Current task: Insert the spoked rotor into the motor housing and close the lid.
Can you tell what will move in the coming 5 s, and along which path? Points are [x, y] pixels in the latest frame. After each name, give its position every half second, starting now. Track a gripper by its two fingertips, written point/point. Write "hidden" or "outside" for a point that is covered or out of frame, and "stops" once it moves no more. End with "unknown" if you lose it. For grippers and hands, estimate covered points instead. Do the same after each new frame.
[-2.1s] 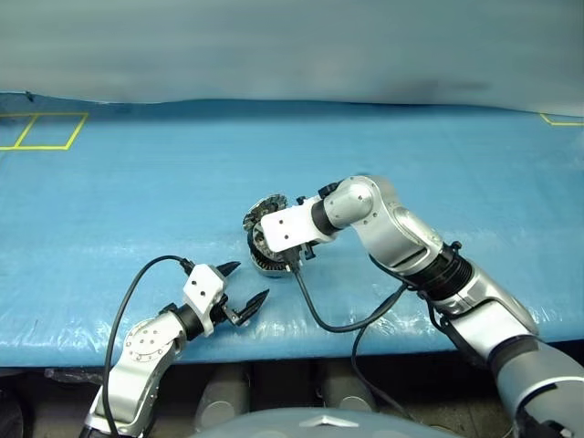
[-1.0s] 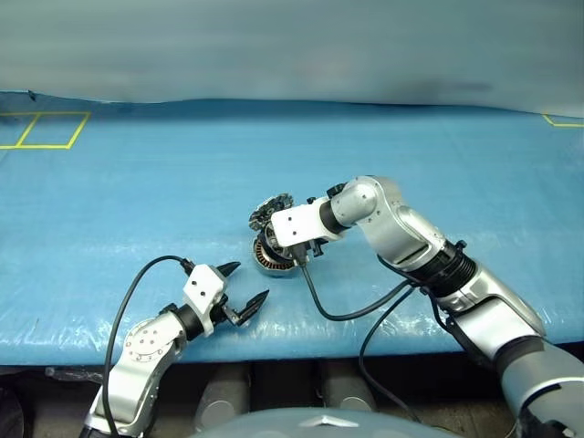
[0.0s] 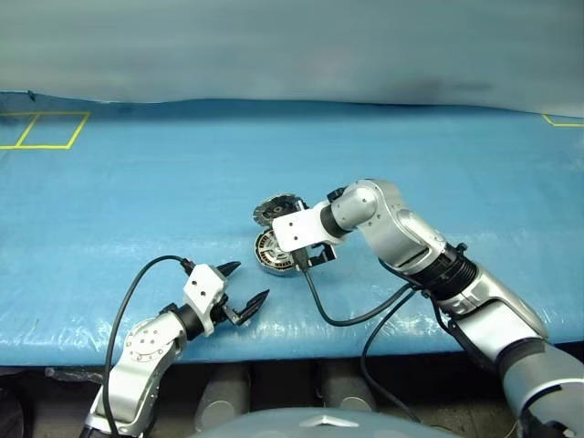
round metal housing lid: [278, 210] [276, 210] [276, 210] [277, 209] [277, 209] [278, 209] [279, 208] [279, 212] [283, 233] [284, 244] [283, 243]
left gripper: [241, 262]/[269, 289] [241, 261]/[269, 288] [237, 258]/[266, 286] [233, 250]/[262, 276] [224, 213]/[256, 238] [218, 146]/[246, 166] [249, 147]/[255, 150] [284, 184]/[286, 187] [293, 224]/[295, 227] [293, 239]/[295, 242] [283, 231]/[285, 233]
right gripper: [296, 266]/[281, 222] [281, 245]/[283, 241] [273, 234]/[276, 231] [276, 231]/[279, 229] [286, 241]/[289, 238] [302, 263]/[305, 261] [311, 270]/[314, 268] [321, 276]/[323, 274] [319, 278]/[321, 276] [325, 252]/[328, 250] [303, 229]/[328, 219]

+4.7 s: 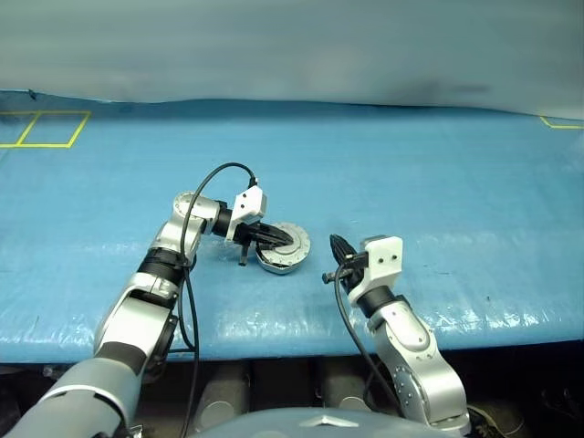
left gripper: [292, 239]/[294, 242] [277, 225]/[279, 227] [247, 247]/[250, 249] [250, 250]/[253, 252] [250, 249]/[253, 251] [250, 248]/[253, 250] [250, 247]/[253, 249] [250, 242]/[253, 244] [250, 224]/[252, 226] [255, 229]/[257, 231] [261, 235]/[262, 238]
right gripper: [329, 235]/[333, 234] [286, 225]/[324, 209] [260, 252]/[297, 230] [265, 248]/[293, 230] [261, 249]/[290, 230] [260, 250]/[290, 230] [258, 249]/[288, 229] [259, 250]/[289, 230] [259, 251]/[289, 231] [260, 251]/[290, 231] [266, 255]/[296, 235]

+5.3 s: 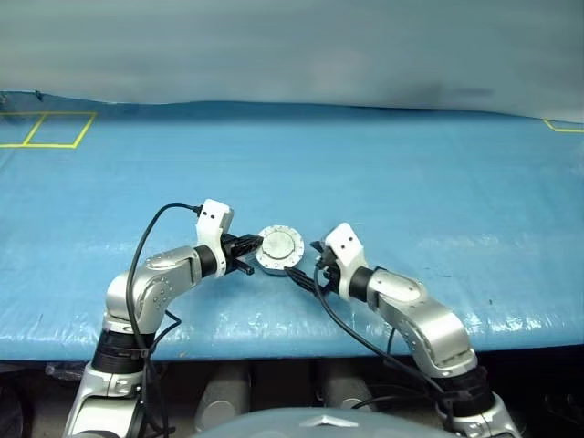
round metal motor housing: [279, 252] [279, 251] [278, 251] [277, 252] [274, 251] [275, 249] [282, 228] [280, 201] [265, 214] [250, 227] [236, 234]
round metal housing lid: [279, 247] [279, 246] [278, 246] [277, 246] [274, 246] [275, 244] [282, 222] [280, 196] [265, 209] [250, 223] [236, 229]
left gripper: [262, 236]/[264, 239] [262, 235]/[263, 238] [262, 234]/[262, 237] [261, 233]/[262, 236] [259, 232]/[260, 235] [254, 224]/[255, 228] [249, 217]/[248, 224] [248, 216]/[246, 230] [248, 217]/[246, 232] [247, 217]/[245, 235] [243, 217]/[241, 235]
right gripper: [284, 267]/[310, 244] [291, 258]/[302, 252] [294, 247]/[297, 258] [288, 244]/[294, 262] [283, 250]/[288, 263] [286, 251]/[288, 261] [293, 231]/[295, 242] [291, 206]/[293, 218] [279, 216]/[282, 228] [267, 226]/[271, 238] [265, 231]/[274, 246]

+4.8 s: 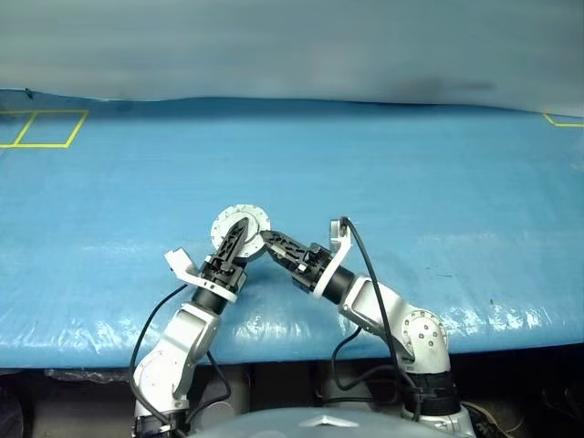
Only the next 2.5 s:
round metal motor housing: [241, 235] [233, 220] [227, 198] [221, 175] [212, 185] [212, 188]
round metal housing lid: [241, 231] [233, 216] [227, 194] [221, 172] [212, 180] [212, 184]
left gripper: [247, 217]/[245, 236] [239, 204]/[237, 221] [234, 182]/[232, 198] [228, 161]/[226, 175] [213, 187]/[213, 201] [195, 234]/[218, 243]
right gripper: [260, 232]/[265, 245] [270, 239]/[284, 247] [278, 253]/[302, 250] [287, 266]/[320, 252] [285, 269]/[318, 255] [298, 261]/[331, 247]

